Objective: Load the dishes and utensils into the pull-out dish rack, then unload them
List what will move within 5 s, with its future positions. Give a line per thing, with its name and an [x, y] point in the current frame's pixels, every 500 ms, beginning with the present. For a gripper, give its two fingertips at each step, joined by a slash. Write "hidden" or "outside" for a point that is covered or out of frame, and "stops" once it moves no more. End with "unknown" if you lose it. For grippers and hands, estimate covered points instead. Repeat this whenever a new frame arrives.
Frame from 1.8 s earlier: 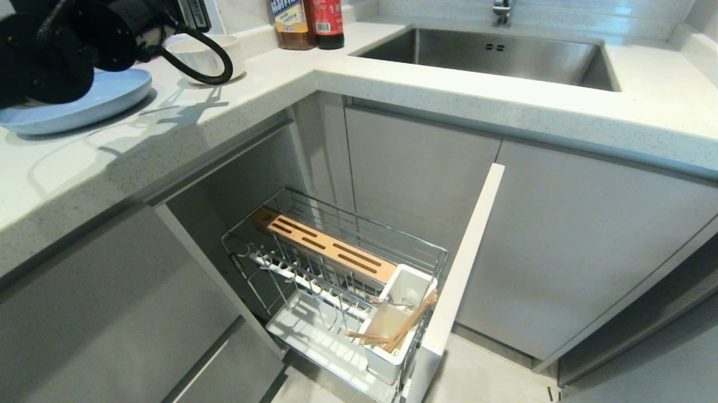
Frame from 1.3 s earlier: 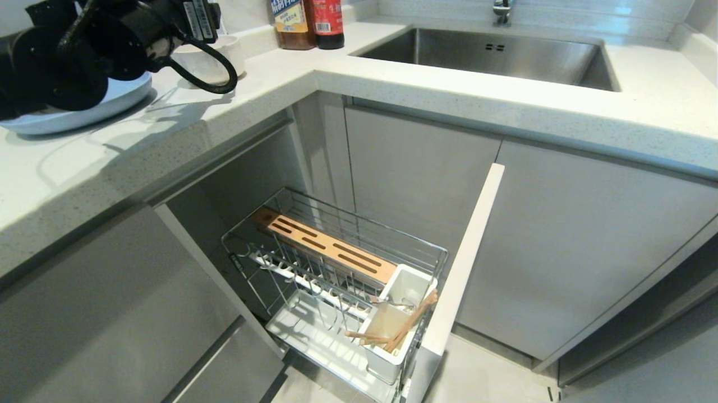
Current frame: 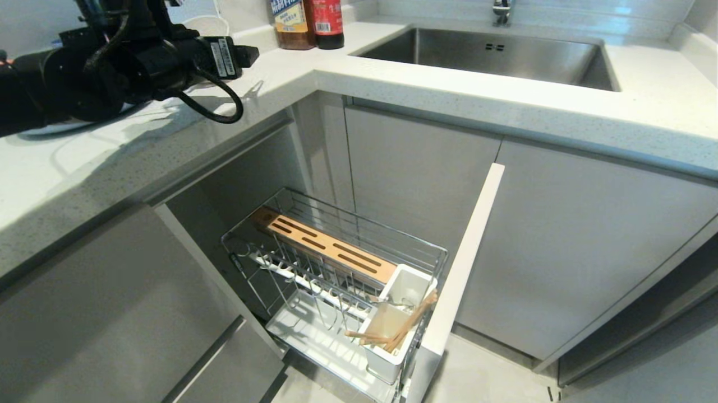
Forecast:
white bowl: [205, 52] [203, 50] [196, 44] [199, 46] [197, 53] [194, 60] [194, 60] [194, 60] [194, 60] [194, 60] [189, 56]
robot's left gripper: [207, 57]/[266, 61] [205, 57]/[265, 60] [205, 66]/[264, 68] [205, 64]/[261, 66] [230, 63]/[232, 63] [226, 55]/[227, 55] [203, 20]/[204, 20] [173, 13]/[208, 15] [171, 26]/[226, 29] [172, 38]/[233, 43] [182, 54]/[242, 58]

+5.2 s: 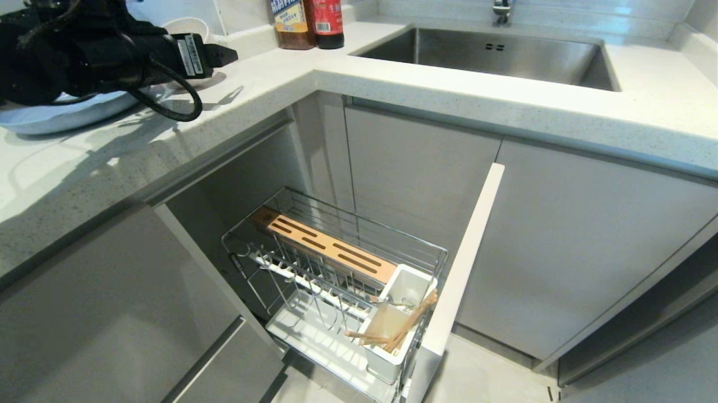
white bowl: [186, 54] [186, 51] [183, 46] [180, 43] [173, 43] [163, 46] [157, 46] [154, 38] [171, 17] [220, 8] [269, 24]
blue plate: [73, 102] [73, 102] [73, 102] [73, 102] [70, 103] [54, 109] stops
robot's left gripper: [187, 64]/[245, 66] [185, 68]/[244, 70] [186, 72]/[244, 74] [186, 74]/[244, 76] [198, 74]/[228, 75] [210, 73]/[211, 73] [203, 60]/[204, 60] [191, 35]/[192, 35] [202, 1]/[203, 1] outside outside

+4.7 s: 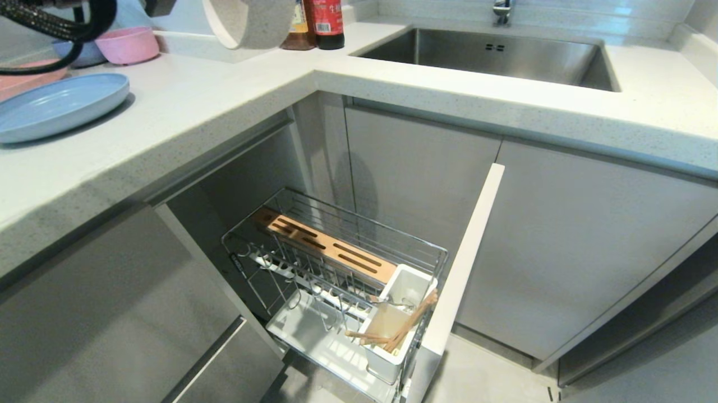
white bowl: [248, 6] [288, 39] [328, 73] [354, 110] [370, 149] [383, 182] [383, 190] [383, 199] [383, 204] stops
robot's left gripper: outside outside [354, 29]/[354, 27] [372, 80]/[372, 79] [382, 136]/[383, 135] [385, 158]/[385, 157] [385, 180]/[385, 179] [385, 190]/[385, 189] [385, 194]/[385, 193] stops

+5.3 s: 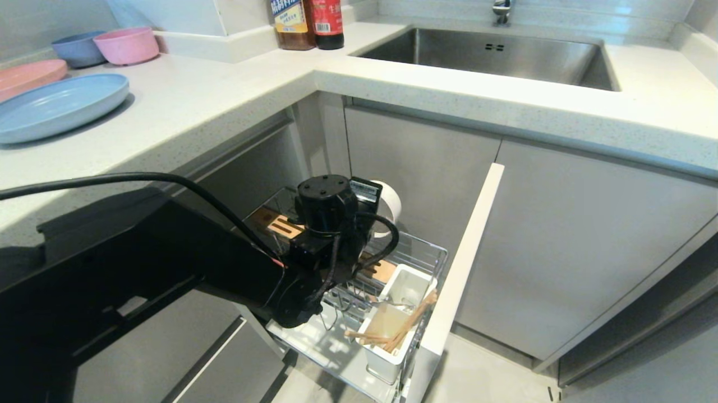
white bowl: [375, 209] [375, 216] [375, 223] [376, 229] [375, 232] stops
robot's left gripper: [378, 192]/[378, 192] [375, 197]/[375, 196] [377, 208]/[377, 208] [379, 215]/[379, 214] [378, 222]/[381, 211] [372, 238]/[382, 205] [358, 240]/[372, 193] [347, 216]/[354, 186] [335, 93]/[336, 92] outside outside

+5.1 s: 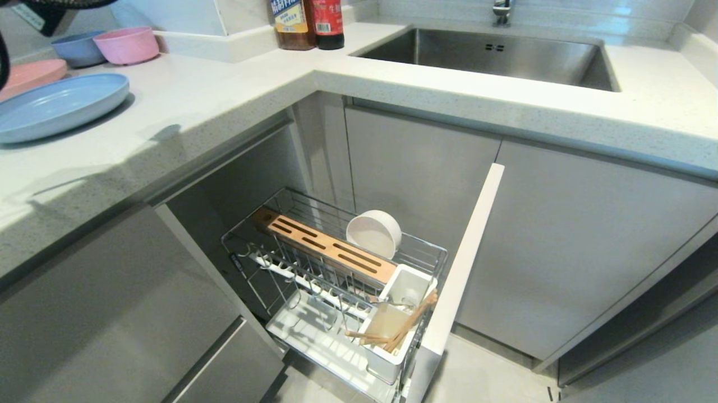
robot's left gripper: outside outside outside [63, 48]/[65, 48] [57, 61]/[119, 66] [68, 82]/[146, 89] [77, 94]/[157, 99] [78, 103]/[159, 104] [81, 106]/[160, 104] [74, 104]/[156, 101] [67, 113]/[149, 107]

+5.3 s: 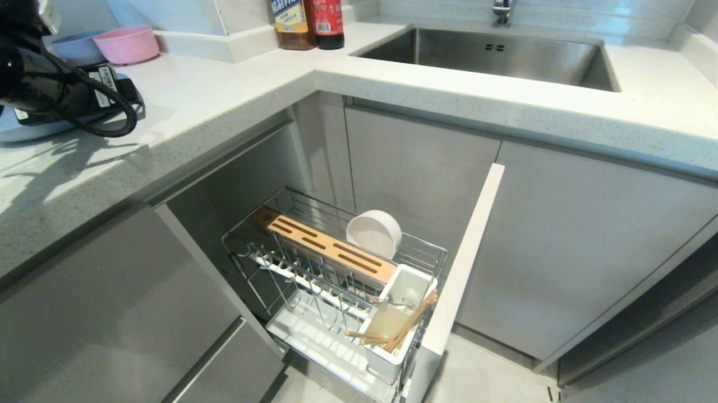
blue plate: [54, 106] [54, 106] [50, 109] [41, 107] [47, 68] [54, 29] [111, 5] [298, 32] [328, 137] [340, 201] [341, 224]
robot's left gripper: [66, 116]/[149, 109] [65, 115]/[148, 107] [81, 113]/[132, 108] [106, 113]/[112, 113] [106, 78]/[109, 78] outside outside outside [328, 66]/[330, 63] [314, 141]/[315, 139] [312, 158]/[313, 156]

